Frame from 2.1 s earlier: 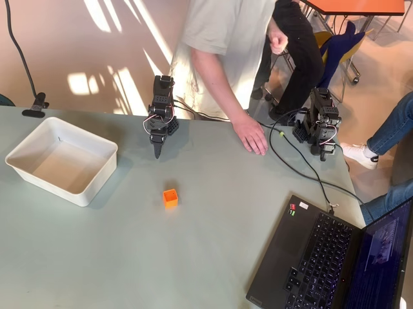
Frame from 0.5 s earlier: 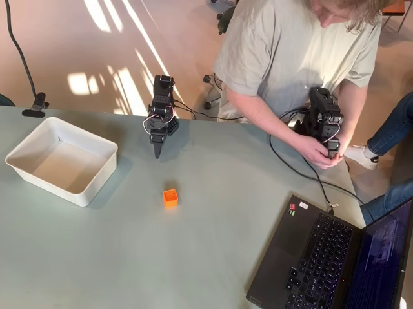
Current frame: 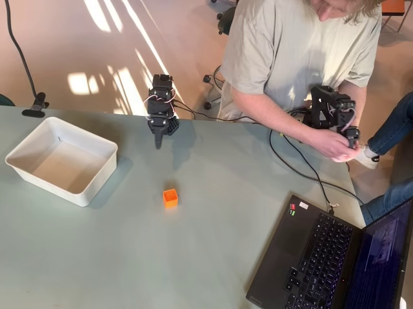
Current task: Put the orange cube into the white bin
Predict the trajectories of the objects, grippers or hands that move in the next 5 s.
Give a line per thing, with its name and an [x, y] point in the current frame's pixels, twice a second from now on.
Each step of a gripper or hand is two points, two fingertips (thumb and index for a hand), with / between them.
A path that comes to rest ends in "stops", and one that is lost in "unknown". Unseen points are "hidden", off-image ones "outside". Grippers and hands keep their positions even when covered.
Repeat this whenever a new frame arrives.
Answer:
orange cube: [170, 198] [170, 198] [170, 198] [170, 198] [170, 199] [170, 198] [169, 192] [158, 181] [86, 148] [70, 147] [71, 148]
left gripper: [158, 149]/[158, 147] [177, 169]/[176, 167] [175, 184]/[175, 179] [170, 197]/[170, 188] [172, 203]/[171, 192] [173, 207]/[172, 195] [172, 201]/[171, 192] [160, 190]/[160, 181] [78, 154]/[92, 147] [60, 152]/[76, 146] [61, 153]/[77, 147]
right gripper: [353, 149]/[349, 149] [364, 173]/[358, 169] [366, 188]/[357, 178] [365, 198]/[353, 184] [361, 202]/[351, 189] [359, 205]/[348, 192] [357, 202]/[348, 191] [361, 172]/[356, 167] [285, 154]/[290, 153] [270, 157]/[277, 157] [271, 159]/[278, 158]
hand on the left: [350, 143]/[357, 151] [362, 167]/[370, 175] [365, 181]/[373, 190] [364, 192]/[371, 200] [361, 196]/[367, 205] [358, 199]/[363, 207] [357, 196]/[362, 204] [358, 164]/[368, 175] [286, 147]/[292, 160] [271, 151]/[280, 163] [272, 152]/[282, 164]
hand on the right: [345, 148]/[345, 159] [341, 152]/[348, 162] [338, 159]/[344, 168] [335, 166]/[339, 175] [333, 170]/[338, 179] [331, 174]/[337, 183] [333, 174]/[338, 183] [350, 158]/[356, 169] [292, 152]/[284, 164] [282, 157]/[277, 168] [284, 158]/[278, 169]

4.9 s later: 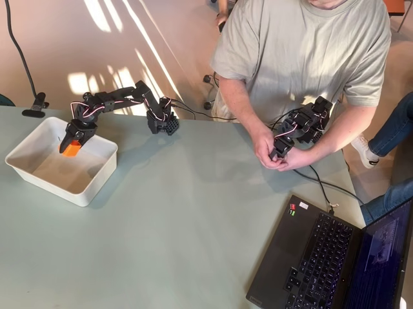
orange cube: [71, 148] [71, 150] [64, 173] [61, 182] stops
left gripper: [61, 153]/[77, 147] [61, 154]/[79, 148] [71, 151]/[88, 152] [143, 163]/[147, 160] [150, 130]/[153, 132] [152, 137]/[155, 140] [152, 157]/[154, 156] [153, 160]/[154, 158] [155, 158]/[156, 156] stops
right gripper: [271, 159]/[278, 158] [270, 158]/[278, 157] [325, 157]/[323, 155] [391, 148]/[381, 148] [368, 125]/[360, 128] [347, 138]/[341, 139] [333, 157]/[330, 155] [326, 161]/[324, 157] [322, 161]/[322, 157] stops
hand on the left: [272, 152]/[282, 164] [270, 151]/[281, 164] [327, 151]/[337, 161] [388, 143]/[402, 150] [364, 119]/[377, 127] [343, 132]/[355, 141] [330, 151]/[341, 159] [324, 154]/[335, 162] [314, 153]/[323, 164] [291, 159]/[294, 175] [274, 172]/[271, 190]
hand on the right: [284, 158]/[278, 169] [283, 157]/[276, 168] [321, 154]/[319, 167] [365, 150]/[365, 164] [348, 133]/[345, 144] [336, 139]/[333, 150] [333, 149]/[330, 160] [331, 150]/[328, 161] [331, 145]/[325, 159] [320, 120]/[319, 135] [299, 93]/[310, 101]

